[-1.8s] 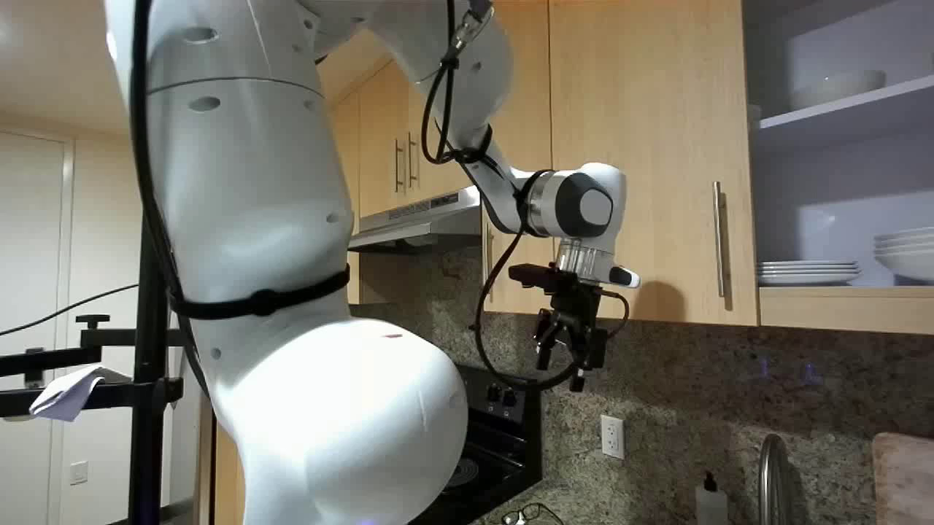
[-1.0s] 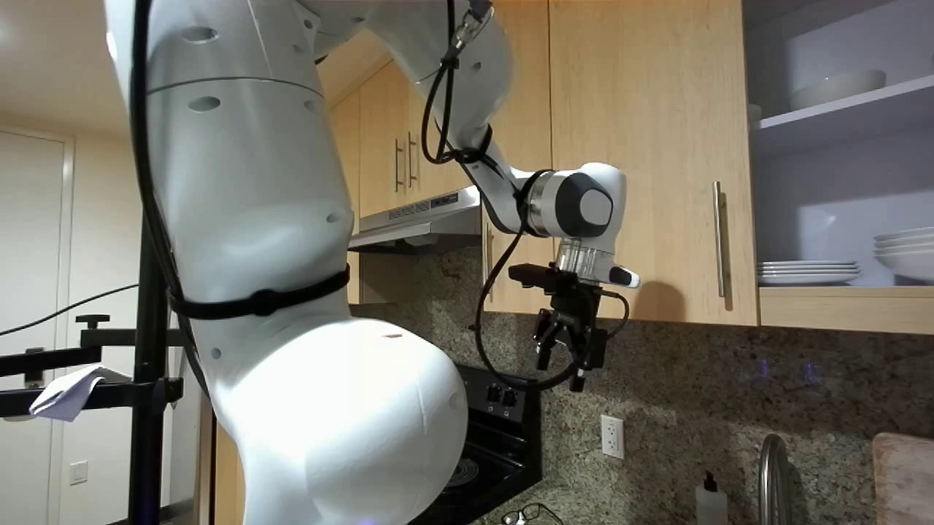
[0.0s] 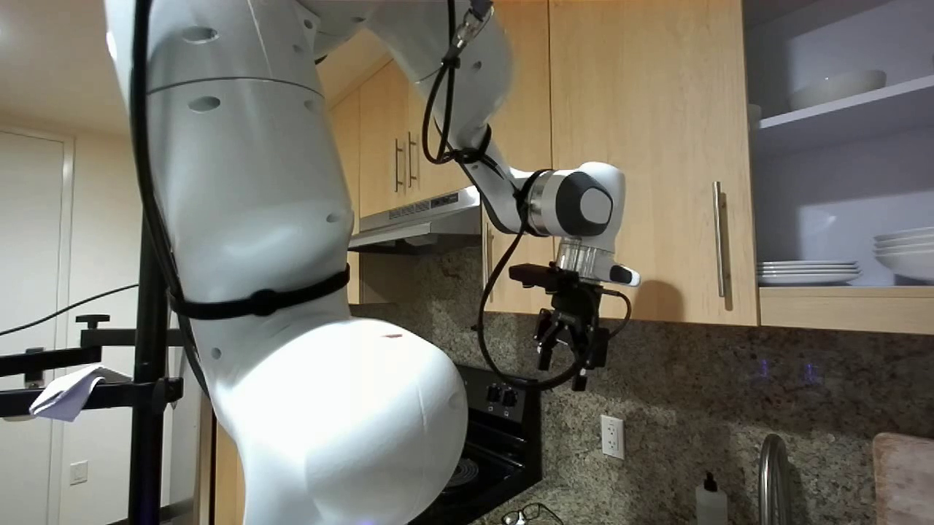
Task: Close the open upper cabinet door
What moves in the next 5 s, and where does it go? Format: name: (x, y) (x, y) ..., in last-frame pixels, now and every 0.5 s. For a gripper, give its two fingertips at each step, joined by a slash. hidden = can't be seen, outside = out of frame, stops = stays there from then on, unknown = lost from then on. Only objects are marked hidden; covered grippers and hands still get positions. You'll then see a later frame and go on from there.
gripper: (576, 390)/(544, 371) (585, 378)/(549, 363) (587, 364)/(551, 349) (591, 356)/(555, 342) (602, 350)/(565, 332) (618, 329)/(580, 309) (618, 319)/(580, 299) (619, 316)/(582, 296) (629, 291)/(590, 273) (644, 269)/(604, 253) (684, 218)/(639, 204)

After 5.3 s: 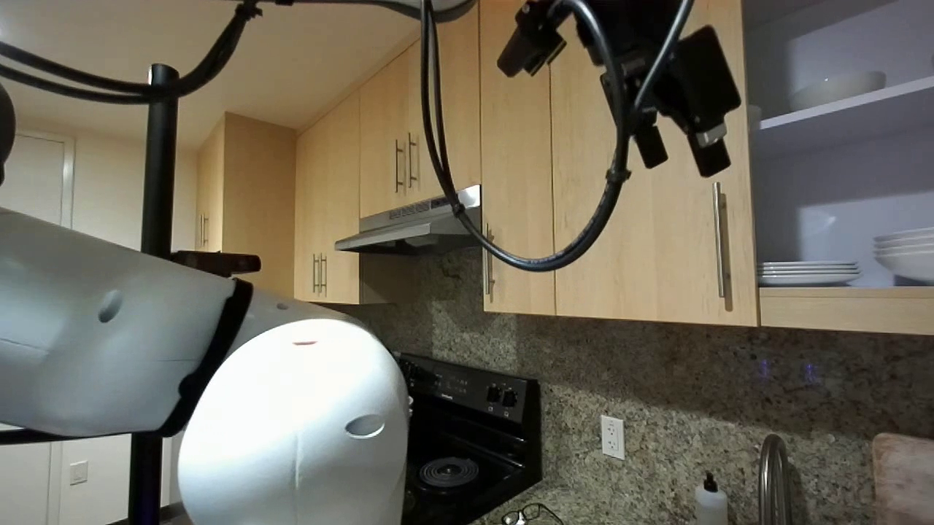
gripper: (714, 173)/(661, 166) (825, 41)/(732, 57) outside outside outside outside outside outside outside outside outside

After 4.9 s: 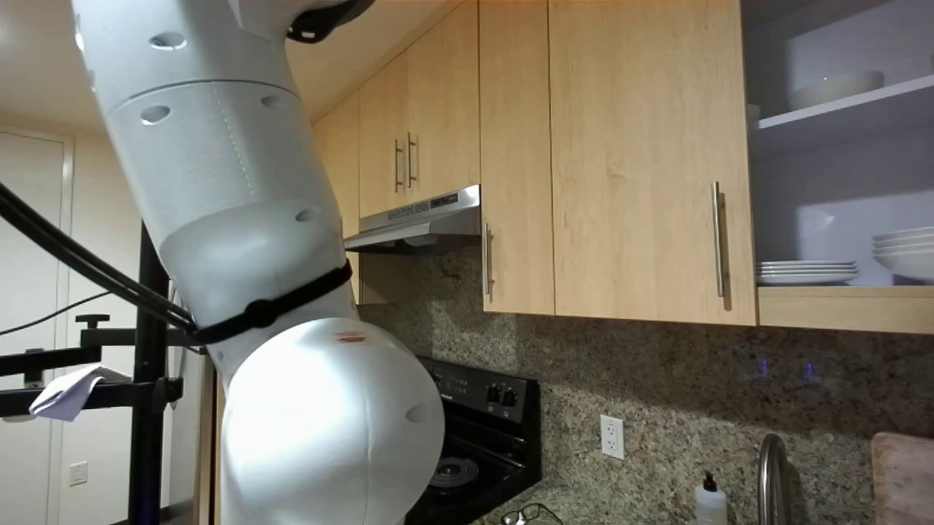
light wooden cabinet door: hidden hidden hidden (889, 176) (855, 170) (845, 168) stops
gripper: outside outside outside outside outside outside/(791, 9) outside/(773, 33) (847, 40)/(764, 68) (833, 78)/(750, 96) (840, 73)/(753, 93) (845, 64)/(757, 86)

